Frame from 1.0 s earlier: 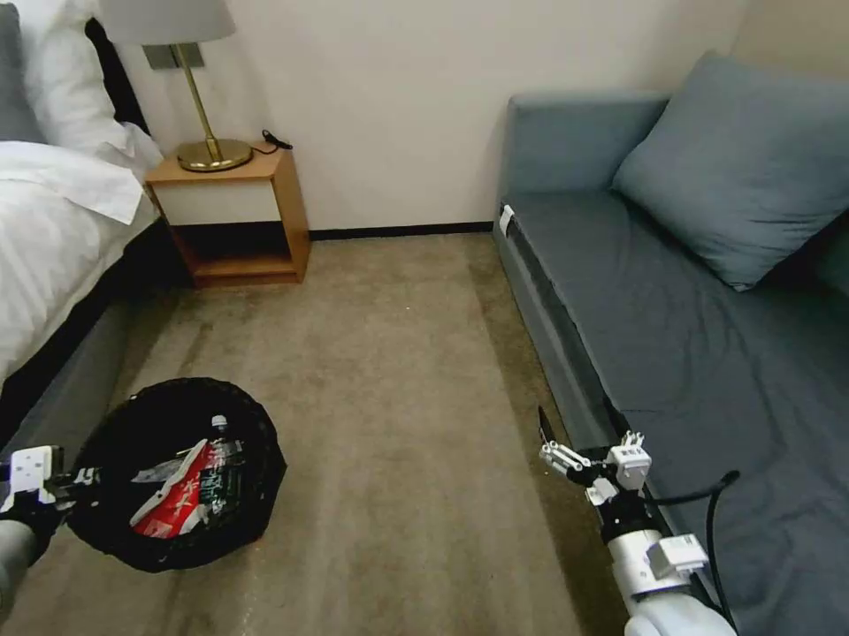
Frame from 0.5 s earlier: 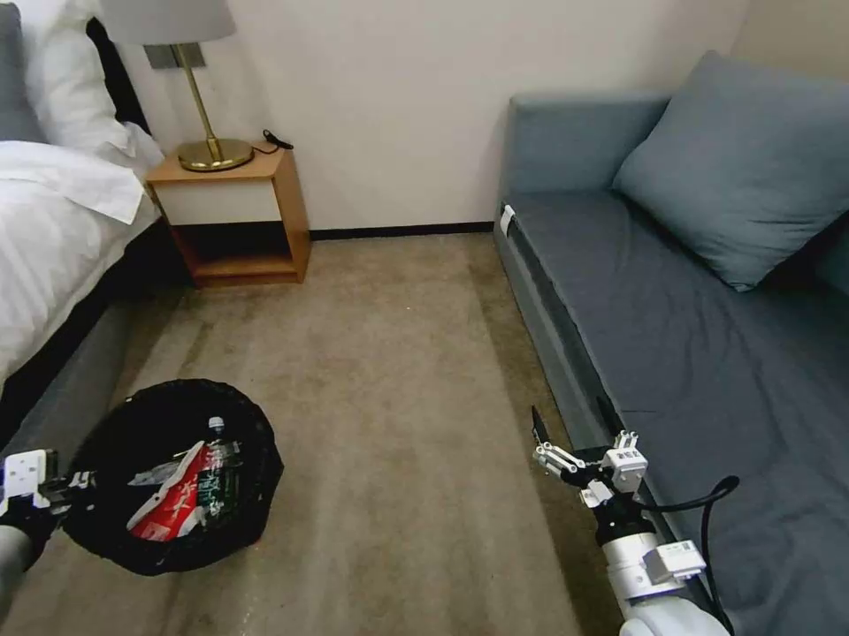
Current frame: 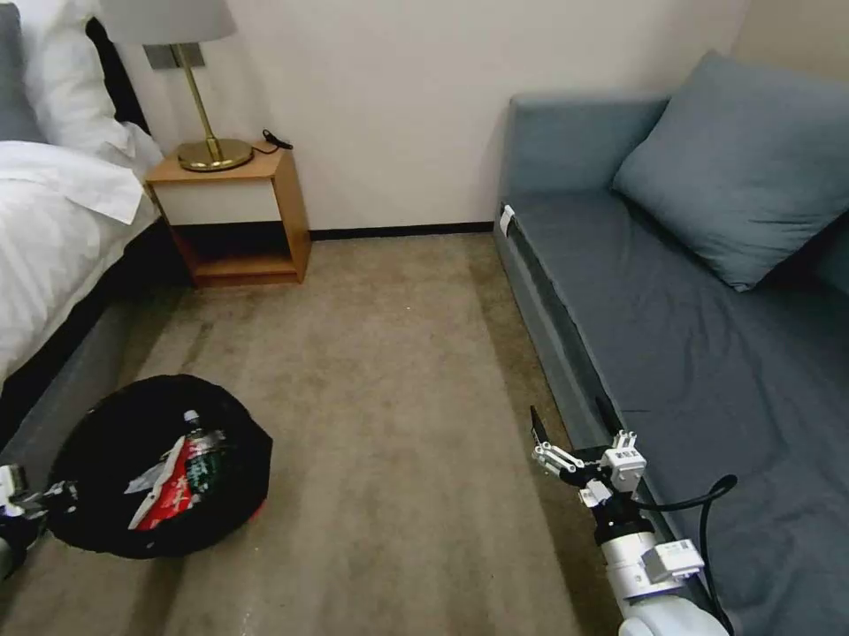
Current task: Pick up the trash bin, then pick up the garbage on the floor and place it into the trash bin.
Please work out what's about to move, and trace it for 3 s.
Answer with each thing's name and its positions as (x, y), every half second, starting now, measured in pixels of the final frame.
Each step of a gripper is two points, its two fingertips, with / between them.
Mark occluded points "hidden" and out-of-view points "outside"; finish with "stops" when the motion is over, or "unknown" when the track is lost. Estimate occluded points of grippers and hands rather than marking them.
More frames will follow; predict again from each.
robot's left gripper: (83, 474)/(84, 473) (86, 502)/(87, 501) (69, 505)/(94, 486) (50, 439)/(120, 417) (96, 403)/(182, 399) (159, 423)/(238, 423) (160, 420)/(237, 419)

